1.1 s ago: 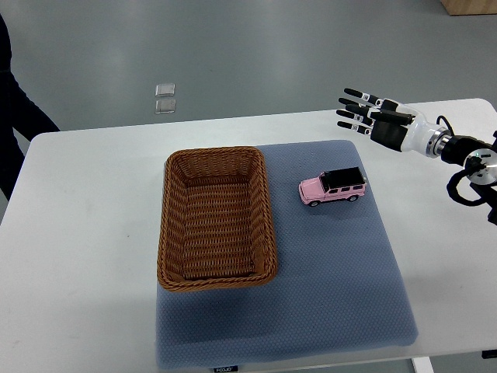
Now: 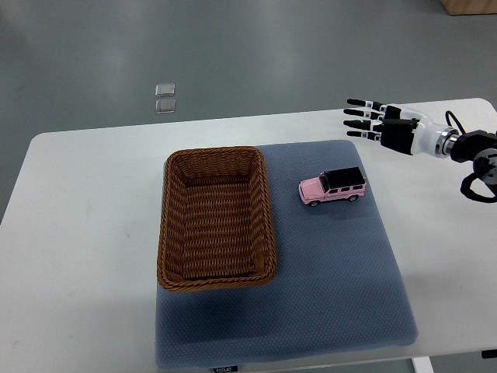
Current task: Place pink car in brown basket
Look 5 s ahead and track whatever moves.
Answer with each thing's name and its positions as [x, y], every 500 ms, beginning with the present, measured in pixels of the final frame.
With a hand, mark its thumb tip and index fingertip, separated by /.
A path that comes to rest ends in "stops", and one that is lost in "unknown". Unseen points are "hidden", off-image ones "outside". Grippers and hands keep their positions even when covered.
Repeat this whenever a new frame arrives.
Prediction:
pink toy car: [332, 187] [332, 187] [332, 187] [332, 187] [331, 187] [329, 180] [313, 151] [246, 144] [204, 188] [210, 209] [205, 214]
white and black robot hand: [374, 127]/[347, 101] [348, 153]/[328, 108] [348, 189]/[318, 145] [343, 197]/[312, 155] [340, 200]/[315, 164] [337, 190]/[320, 163] [322, 163]/[304, 135] [257, 155]/[235, 126] [220, 194]/[188, 163] [236, 185]/[203, 145] [268, 142]/[254, 101]

